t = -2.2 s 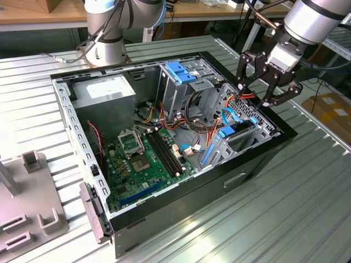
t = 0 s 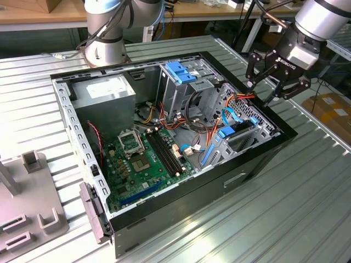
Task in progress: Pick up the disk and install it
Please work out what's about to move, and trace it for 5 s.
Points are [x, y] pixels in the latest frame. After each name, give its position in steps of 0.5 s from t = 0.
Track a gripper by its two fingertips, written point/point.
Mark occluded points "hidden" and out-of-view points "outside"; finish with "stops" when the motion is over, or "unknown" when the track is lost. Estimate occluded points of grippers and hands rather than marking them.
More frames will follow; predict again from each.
gripper: [249, 93]/[265, 102] [248, 93]/[265, 101] [248, 94]/[264, 101] [248, 95]/[264, 100] [248, 95]/[264, 100] [251, 94]/[267, 98] [252, 94]/[268, 97] [250, 93]/[266, 95] [249, 93]/[265, 95] [248, 93]/[264, 95] [252, 94]/[260, 95]

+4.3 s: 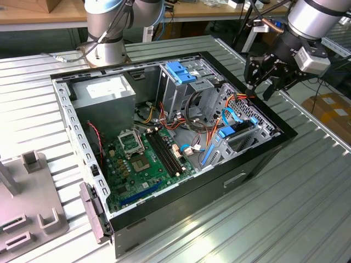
power connector with coloured wires: [251, 97] [251, 97] [252, 96] [252, 96] [253, 95] [254, 94] [251, 95] [246, 96] [241, 98] stops
gripper: [248, 93]/[264, 95] [248, 93]/[264, 95] [252, 93]/[261, 94] [254, 93]/[259, 94] [255, 93]/[258, 94] [257, 91]/[259, 91] [254, 92]/[256, 92] [249, 94]/[252, 94] [245, 95]/[247, 96] stops

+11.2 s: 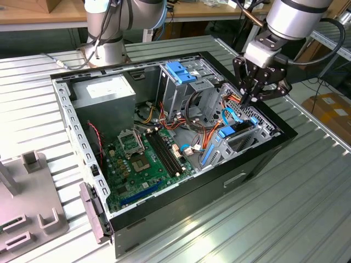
power connector with coloured wires: [239, 101] [241, 104] [242, 105] [242, 105] [241, 106] [243, 108] [244, 110] [244, 110] [243, 111] stops
gripper: [245, 101]/[247, 103] [247, 104]/[250, 106] [249, 105]/[251, 107] [248, 106]/[251, 107] [247, 106]/[249, 108] [247, 108]/[250, 110] [249, 110]/[252, 112] [249, 110]/[251, 112] [249, 111]/[251, 113] stops

